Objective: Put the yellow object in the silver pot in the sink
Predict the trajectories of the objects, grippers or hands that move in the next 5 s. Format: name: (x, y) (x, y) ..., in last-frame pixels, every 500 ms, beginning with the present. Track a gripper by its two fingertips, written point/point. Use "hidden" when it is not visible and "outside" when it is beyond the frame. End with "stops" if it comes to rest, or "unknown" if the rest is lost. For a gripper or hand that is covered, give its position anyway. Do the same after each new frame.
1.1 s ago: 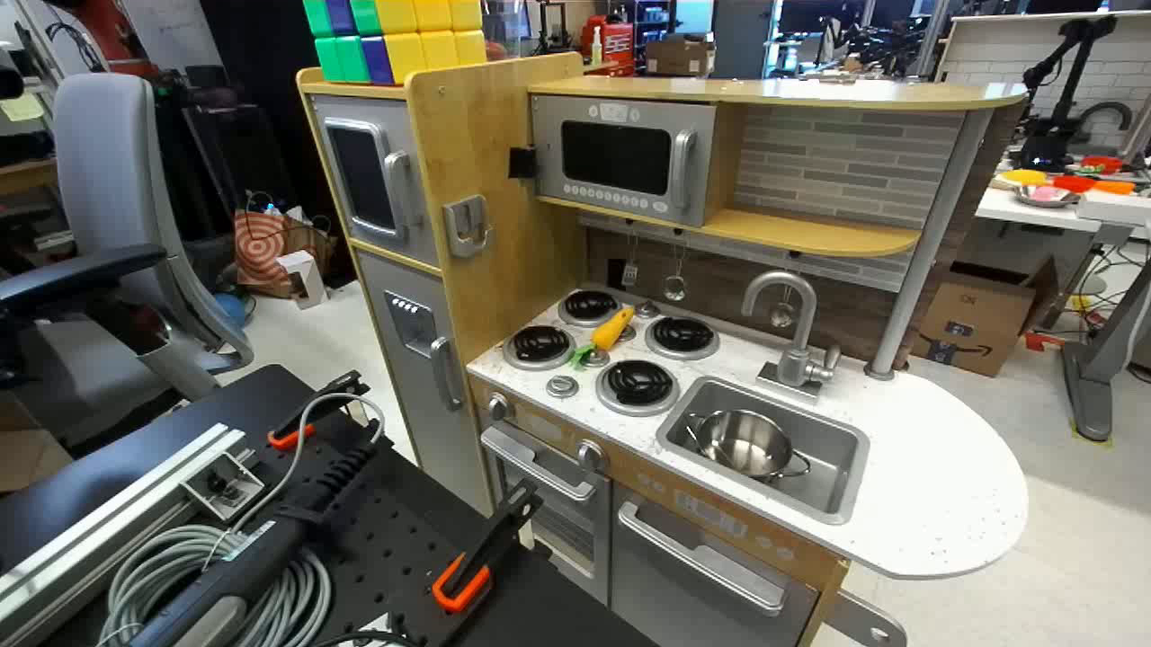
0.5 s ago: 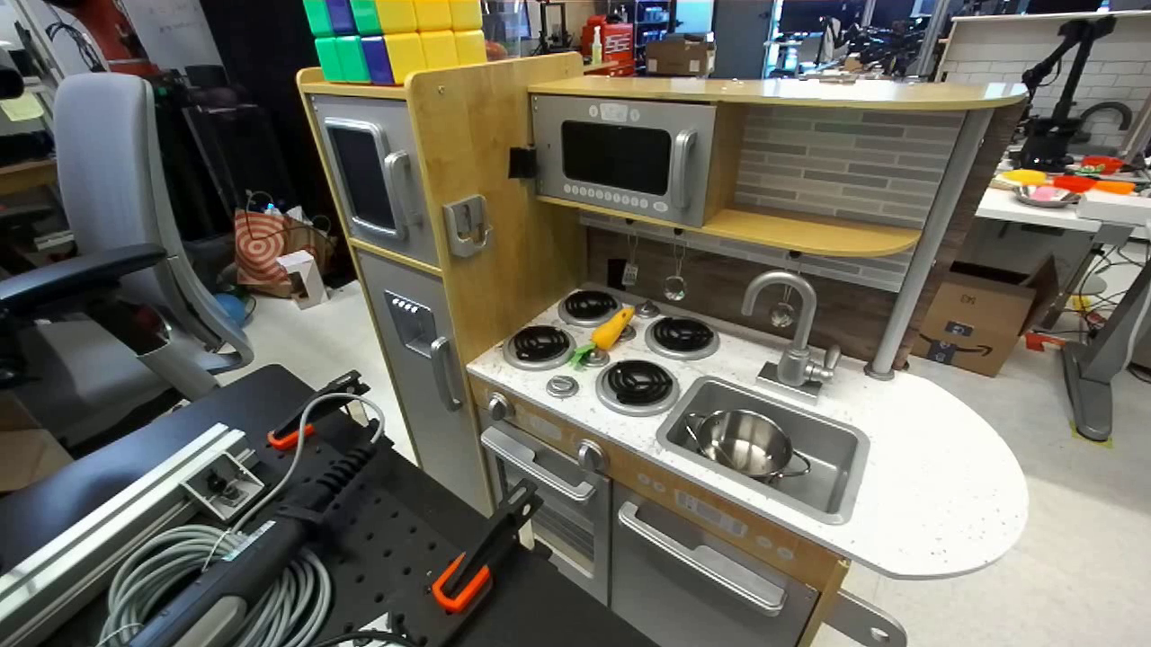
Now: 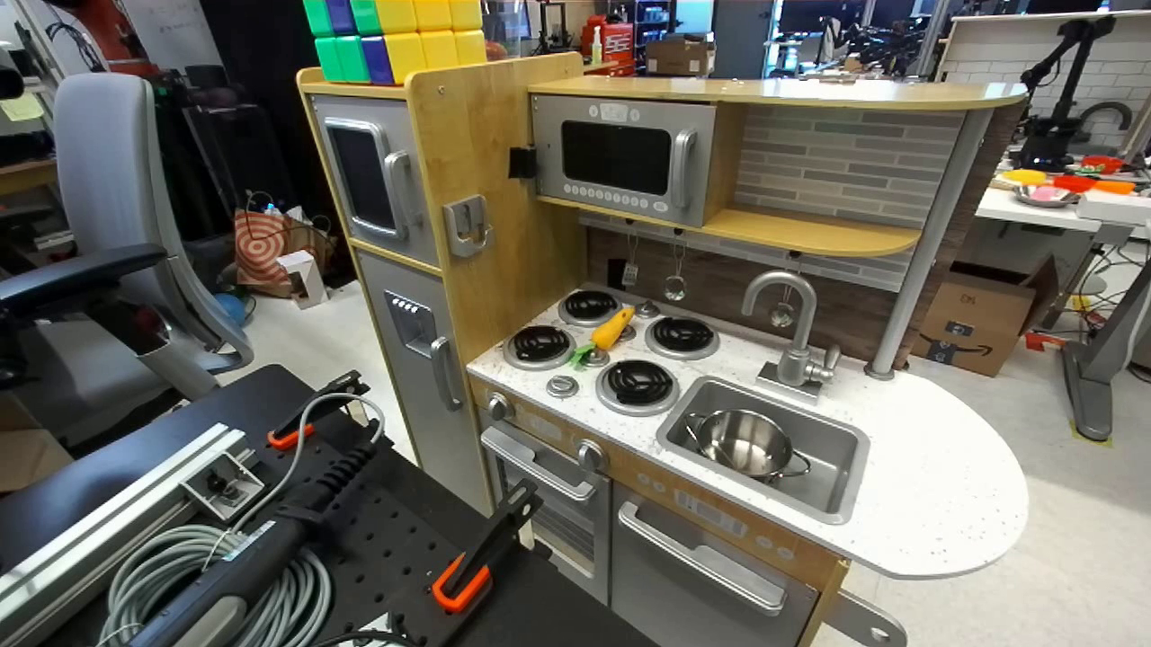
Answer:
gripper: outside (661, 126)/(583, 128) (657, 233)/(593, 232) (645, 244)/(588, 234) (625, 307)/(581, 292) (610, 314)/(572, 305) (618, 319)/(583, 307) (635, 350)/(603, 336) (630, 331)/(598, 318) (625, 320)/(594, 306) (626, 337)/(599, 324)

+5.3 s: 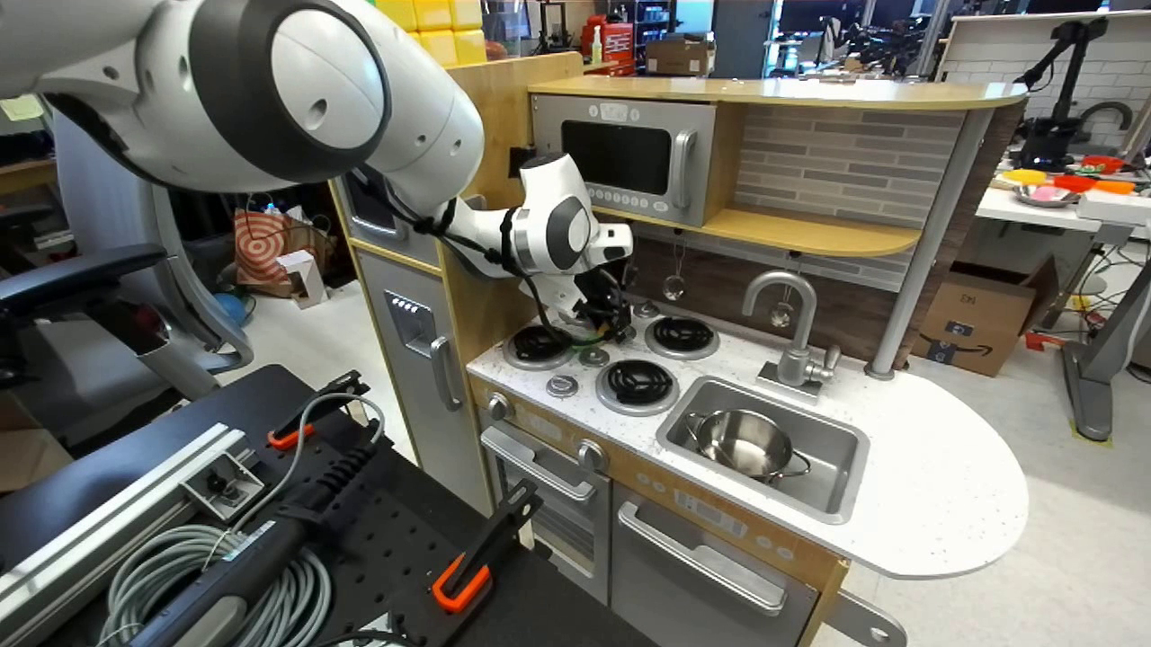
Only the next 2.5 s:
yellow toy carrot with green leaves: (611, 329) (624, 335) (698, 377) (707, 415) (714, 443) (716, 448)
gripper: (622, 339)/(603, 330) (626, 341)/(622, 339) (700, 386)/(696, 383) (713, 452)/(710, 449) (726, 456)/(721, 449) (700, 440)/(681, 416)

